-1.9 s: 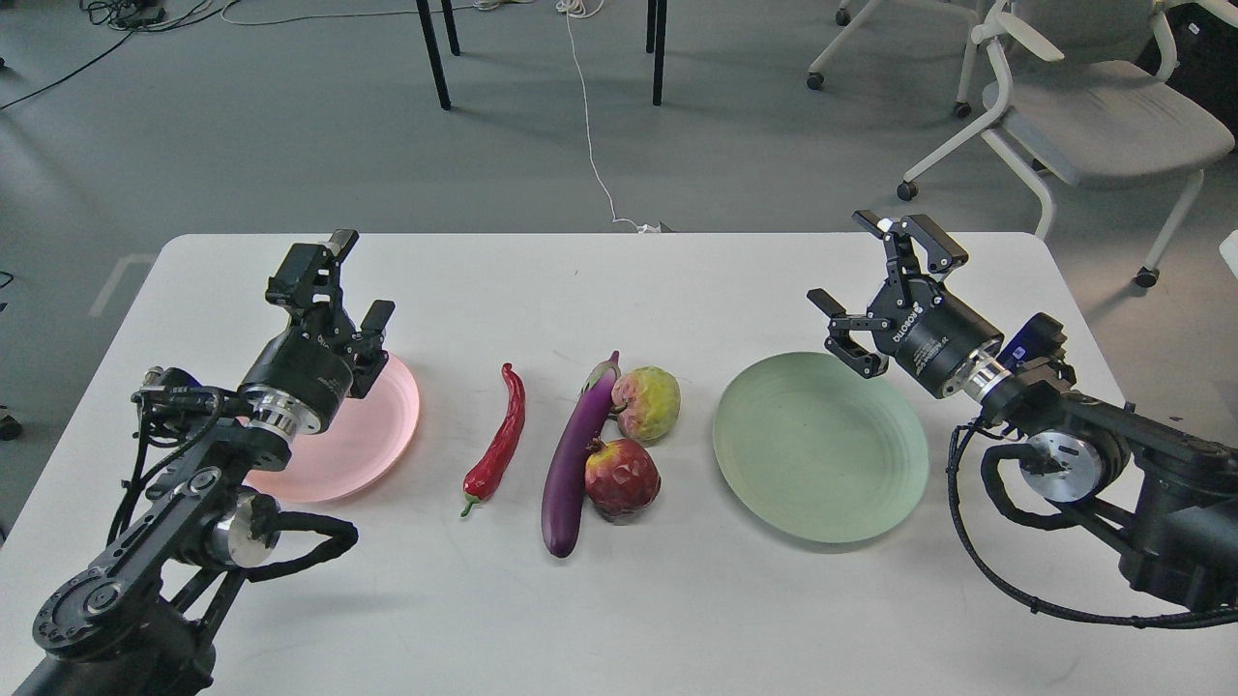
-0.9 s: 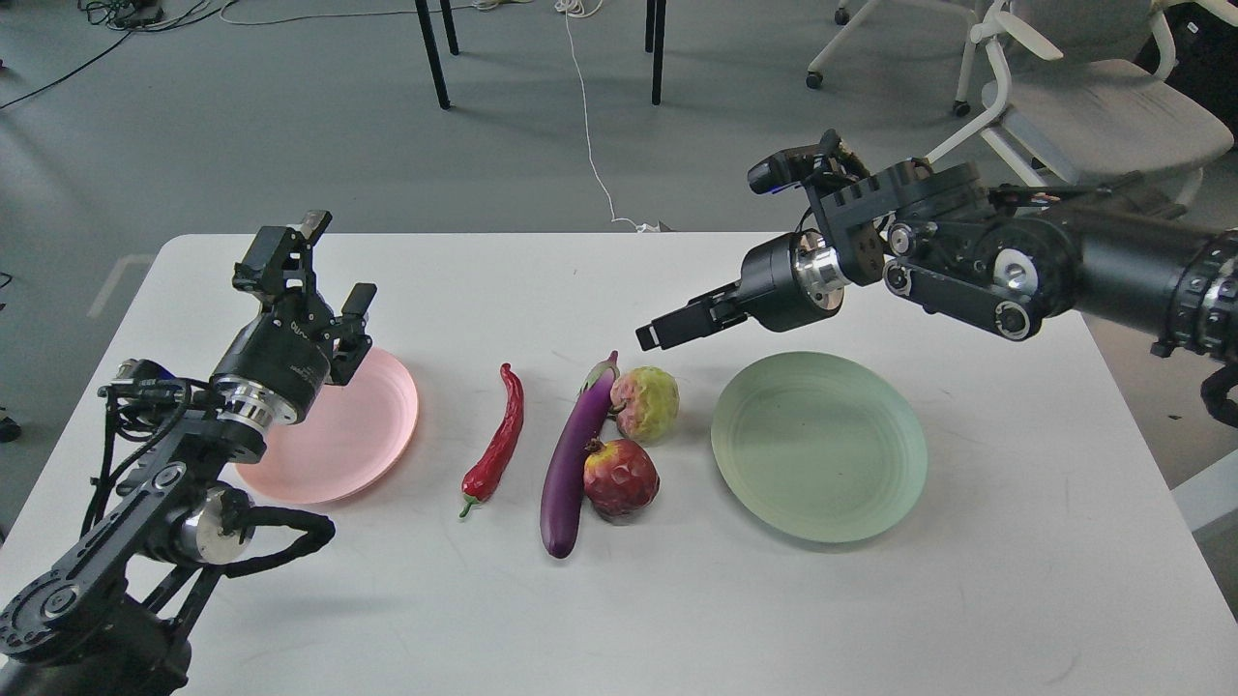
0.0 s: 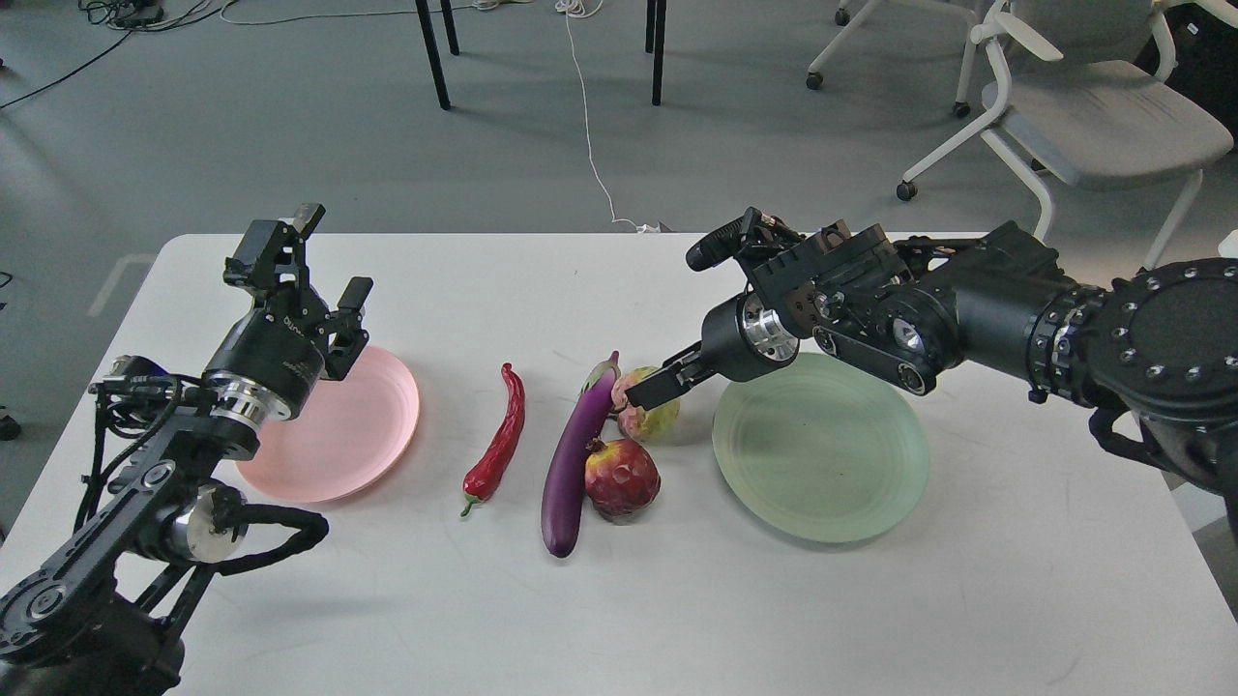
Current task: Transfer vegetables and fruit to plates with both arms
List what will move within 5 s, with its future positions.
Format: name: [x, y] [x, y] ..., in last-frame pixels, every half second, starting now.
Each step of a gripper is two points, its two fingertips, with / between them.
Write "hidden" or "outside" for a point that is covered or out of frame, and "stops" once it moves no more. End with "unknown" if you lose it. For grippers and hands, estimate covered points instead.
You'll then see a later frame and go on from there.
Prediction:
yellow-green peach: [646, 402] [698, 370] [749, 337] [820, 366] [844, 401] stops
red pomegranate: [623, 478] [623, 478] [623, 478] [623, 478] [623, 478] [621, 485] [623, 476] [667, 425] [784, 439] [852, 460] [881, 466]
robot's left gripper: [323, 209]/[371, 277] [322, 209]/[370, 276] [319, 206]/[367, 274] [326, 205]/[375, 273] [322, 201]/[371, 269] [318, 202]/[366, 270] [313, 200]/[362, 269] [310, 199]/[359, 268] [315, 201]/[364, 269] [280, 178]/[332, 247] [544, 286]/[503, 292]
robot's right gripper: [632, 399]/[680, 369] [640, 402]/[660, 389] [700, 330]/[722, 317] [846, 395]/[896, 365] [718, 401]/[761, 355] [586, 491]/[625, 437] [609, 478]/[626, 454] [624, 423]/[641, 400] [809, 451]/[846, 404] [725, 322]/[775, 309] [906, 180]/[874, 255]

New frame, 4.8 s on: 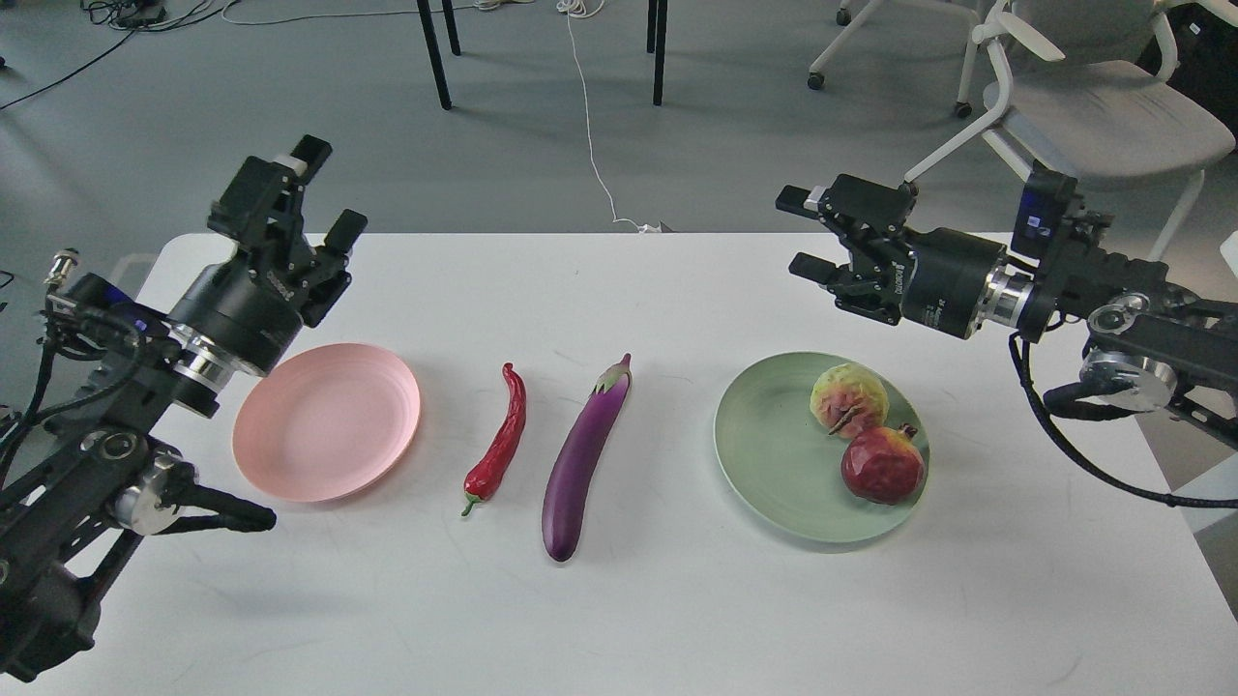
red chili pepper: [499, 441] [499, 441] [499, 441] [499, 441] [435, 439] [370, 436] [337, 437] stops
robot's left gripper: [375, 167]/[395, 230] [556, 375]/[503, 334] [552, 425]/[508, 392] [522, 433]/[513, 427] [505, 403]/[501, 401] [368, 386]/[336, 375] [420, 365]/[365, 343] [627, 411]/[570, 383] [604, 440]/[549, 414] [605, 450]/[554, 426] [604, 451]/[596, 447]
robot's right gripper: [814, 182]/[811, 252] [947, 199]/[905, 273] [954, 198]/[912, 272] [954, 201]/[913, 274] [952, 203]/[911, 276] [948, 203]/[908, 276] [949, 202]/[909, 275] [958, 202]/[918, 275] stops

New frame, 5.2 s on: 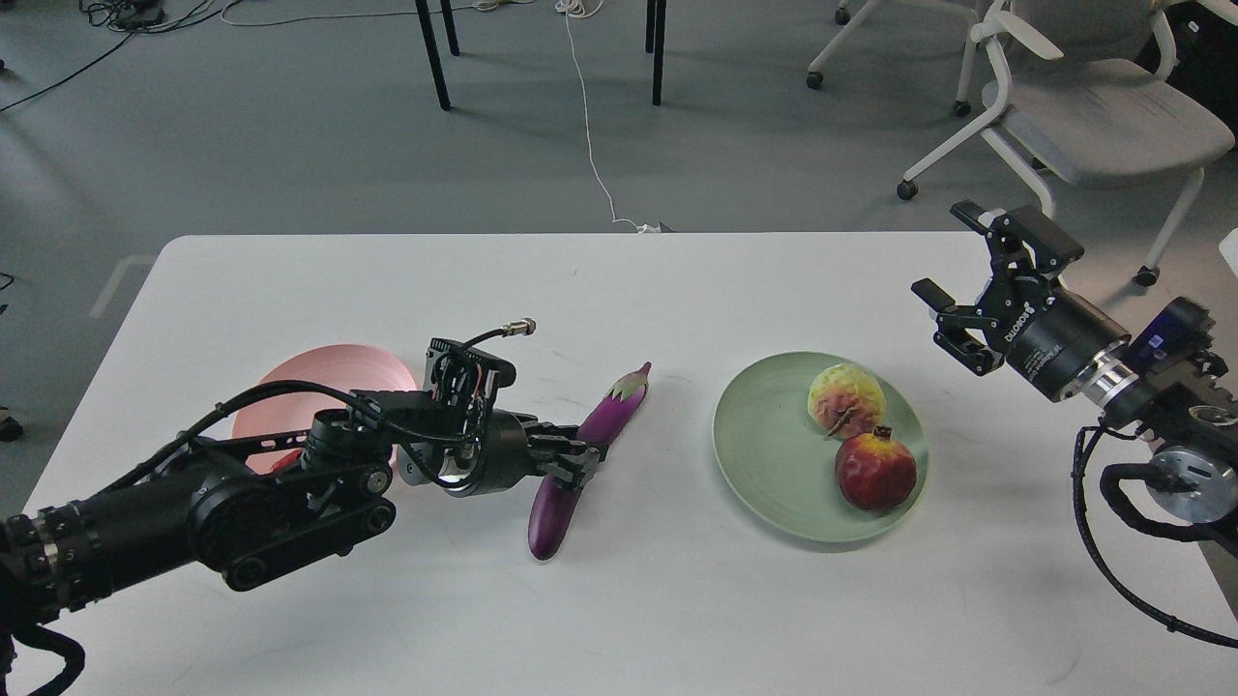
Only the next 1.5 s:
purple eggplant: [582, 460] [391, 393] [332, 405] [317, 412]
robot's left gripper: [591, 449]/[587, 447] [414, 383]/[407, 380] [336, 402]/[274, 385] [350, 305]/[290, 294]
robot's right gripper: [958, 205]/[918, 278] [958, 206]/[919, 278] [957, 206]/[917, 278] [975, 184]/[930, 259]

